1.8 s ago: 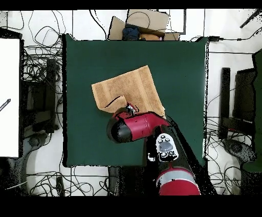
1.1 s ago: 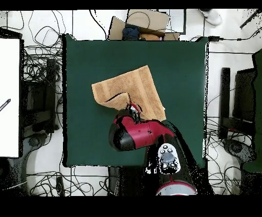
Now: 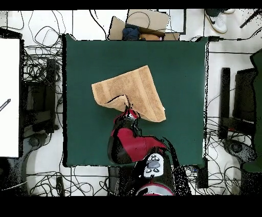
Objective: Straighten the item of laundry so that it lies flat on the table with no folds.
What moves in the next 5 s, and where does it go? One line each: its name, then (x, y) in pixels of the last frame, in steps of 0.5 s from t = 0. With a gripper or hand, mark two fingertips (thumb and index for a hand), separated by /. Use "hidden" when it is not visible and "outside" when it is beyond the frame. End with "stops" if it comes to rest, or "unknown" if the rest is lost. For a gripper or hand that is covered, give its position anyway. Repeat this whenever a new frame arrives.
tan towel: (130, 93) (130, 93) (131, 93) (130, 93) (130, 94) (129, 95) (129, 98) (129, 103) (128, 105) stops
gripper: (128, 105)/(128, 105) (129, 108)/(129, 108) (127, 110)/(127, 110) (123, 110)/(123, 110) (126, 113)/(126, 113) (125, 116)/(125, 116) (125, 124)/(125, 124) (123, 128)/(123, 128) (122, 128)/(127, 125) stops

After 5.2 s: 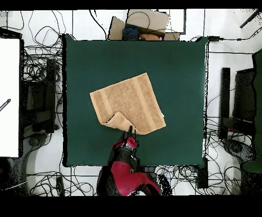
human hand: outside outside outside (243, 35)/(247, 39) (235, 79)/(237, 83) (231, 110)/(234, 113) (238, 120)/(241, 122) (236, 119)/(239, 121) (236, 119)/(239, 121) (239, 120)/(243, 120) (243, 120)/(247, 120)
gripper: (126, 132)/(131, 128) (132, 140)/(138, 135) (134, 135)/(141, 130) (132, 127)/(139, 122) (135, 120)/(140, 115) (133, 115)/(138, 109) (127, 110)/(132, 104) (130, 113)/(134, 107) (134, 117)/(138, 112) (134, 120)/(137, 114) (137, 119)/(140, 114)

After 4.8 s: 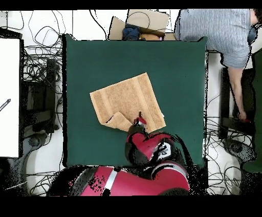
small red object: (245, 121) (249, 122) hidden (250, 89) (247, 27) hidden hidden hidden hidden hidden hidden
human hand: (241, 120)/(245, 120) (245, 121)/(250, 121) (253, 112)/(257, 112) (247, 93)/(252, 92) (246, 34)/(249, 35) outside outside outside outside outside outside
gripper: (135, 120)/(138, 114) (138, 119)/(141, 113) (142, 121)/(146, 115) (142, 122)/(145, 116) (127, 120)/(129, 114) (121, 121)/(123, 115) (124, 121)/(127, 115) (127, 121)/(130, 115) (134, 126)/(138, 121) (126, 133)/(131, 128) (114, 133)/(118, 127)

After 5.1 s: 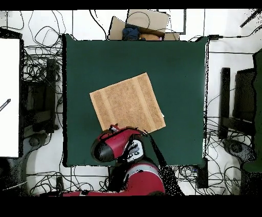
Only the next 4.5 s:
gripper: (111, 132)/(115, 126) (115, 132)/(119, 126) (123, 132)/(127, 127) (127, 129)/(131, 124) (133, 129)/(137, 124) (141, 125)/(148, 121) (143, 122)/(151, 120) (137, 112)/(144, 109) (136, 109)/(144, 106) (136, 108)/(144, 105)

